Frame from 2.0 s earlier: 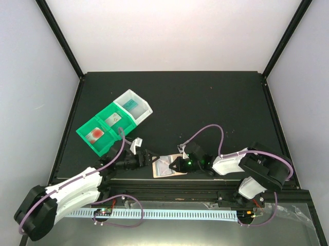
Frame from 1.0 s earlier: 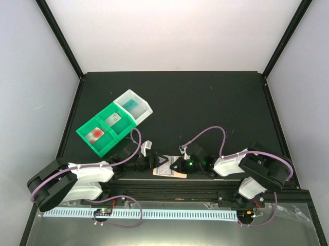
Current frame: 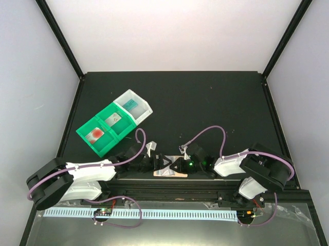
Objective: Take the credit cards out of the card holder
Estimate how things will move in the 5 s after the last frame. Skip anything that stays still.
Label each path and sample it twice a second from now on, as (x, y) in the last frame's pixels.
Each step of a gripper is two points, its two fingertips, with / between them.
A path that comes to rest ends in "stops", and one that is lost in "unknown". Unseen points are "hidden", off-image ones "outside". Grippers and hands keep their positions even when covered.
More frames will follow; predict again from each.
robot's left gripper: (161, 166)/(172, 162) (162, 166)/(173, 162) (171, 161)/(180, 158) (166, 163)/(177, 160) (164, 165)/(176, 161) (164, 166)/(176, 163) (170, 166)/(181, 163) (178, 165)/(188, 161) (175, 162)/(184, 160) (166, 165)/(174, 163) (163, 162)/(170, 160)
robot's right gripper: (170, 167)/(171, 167) (170, 167)/(172, 167) (173, 166)/(175, 166) (175, 166)/(177, 166) (174, 168)/(176, 168) (175, 168)/(175, 168) (177, 167)/(178, 167) (186, 160)/(188, 160) (189, 158)/(193, 158) (187, 162)/(190, 162) (185, 166)/(186, 166)

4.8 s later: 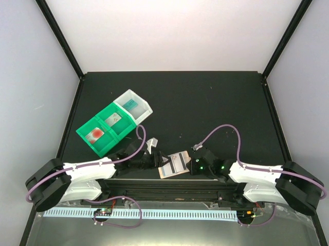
robot's left gripper: (163, 162)/(171, 160) (162, 164)/(169, 162) (163, 164)/(170, 162) (164, 164)/(171, 162) (166, 163)/(173, 161) (164, 161)/(171, 159) (165, 161)/(172, 159) (168, 161)/(174, 159) (167, 168)/(174, 163) (169, 169)/(175, 165) (170, 169)/(172, 167)
robot's right gripper: (186, 165)/(188, 165) (181, 168)/(182, 168) (181, 165)/(182, 164) (180, 165)/(180, 165) (180, 166)/(180, 166) (179, 159)/(179, 159) stops

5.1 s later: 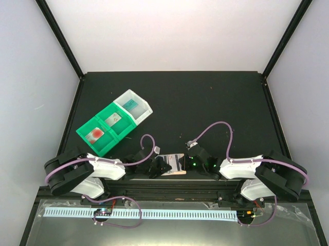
white floral credit card: (164, 165) (162, 163) (165, 160) (163, 154) (164, 150) (169, 152) (172, 153) (174, 155) stops
robot's left gripper: (171, 168)/(171, 167) (167, 167)/(168, 167) (162, 165)/(163, 164) (159, 160)/(159, 159) (160, 156)/(161, 157) (163, 158)/(163, 158) (166, 159)/(166, 159) (166, 159)/(166, 159) (166, 159)/(166, 160) (156, 150)/(164, 158) (154, 151)/(160, 156)
robot's right gripper: (180, 160)/(180, 160) (180, 160)/(180, 160) (180, 160)/(180, 160) (179, 155)/(181, 155) (176, 149)/(181, 148) (178, 148)/(185, 152) (179, 146)/(185, 151) (178, 149)/(183, 153) (179, 151)/(179, 151) (181, 153)/(181, 153) (182, 154)/(182, 154)

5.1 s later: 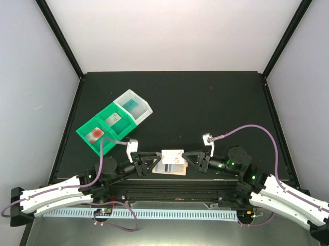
white floral credit card: (173, 157) (172, 158) (172, 158) (169, 157) (159, 149) (150, 136) (134, 118) (120, 117) (114, 119) stops
robot's left gripper: (156, 154)/(161, 157) (160, 157)/(162, 159) (162, 159)/(162, 159) (161, 160)/(161, 160) (149, 153)/(149, 153) (144, 140)/(144, 140) (127, 121)/(127, 120) (113, 117)/(113, 117) (110, 121)/(110, 121) (108, 118)/(108, 118) (110, 118)/(110, 118)
robot's right gripper: (182, 155)/(182, 155) (182, 157)/(182, 157) (182, 157)/(182, 157) (180, 156)/(180, 156) (182, 155)/(189, 153) (185, 156)/(194, 153) (186, 155)/(196, 152) (187, 155)/(198, 153) (185, 151)/(198, 149) (184, 149)/(198, 147) (185, 146)/(199, 144)

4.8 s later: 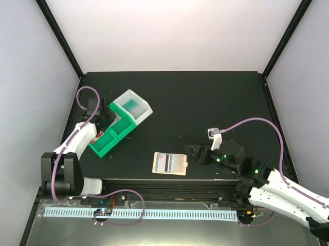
robot's left gripper: (110, 118)/(110, 117) (111, 117)/(111, 117) (110, 115)/(110, 115) (109, 116)/(110, 116) (108, 117)/(110, 115) (100, 115)/(110, 106) (100, 122)/(117, 115) (122, 141)/(132, 138) (139, 154)/(148, 153) (146, 158)/(152, 157) (149, 161)/(155, 159)
robot's right gripper: (184, 147)/(199, 145) (184, 146)/(199, 143) (184, 145)/(200, 142) (184, 146)/(201, 142) (185, 146)/(201, 143) (187, 147)/(203, 145) (185, 151)/(199, 148) (182, 159)/(188, 159) (174, 161)/(178, 161) (166, 163)/(169, 163) (167, 164)/(169, 164)

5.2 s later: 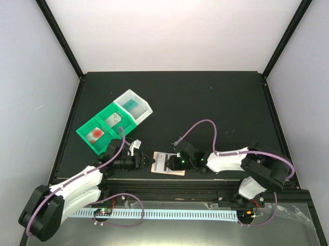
robot's left gripper: (149, 163)/(155, 161) (149, 162)/(156, 159) (152, 165)/(156, 164) (154, 169)/(156, 169) (154, 169)/(155, 168) (151, 167)/(152, 167) (150, 167)/(151, 166) (153, 165)/(155, 164) (153, 167)/(154, 166) stops

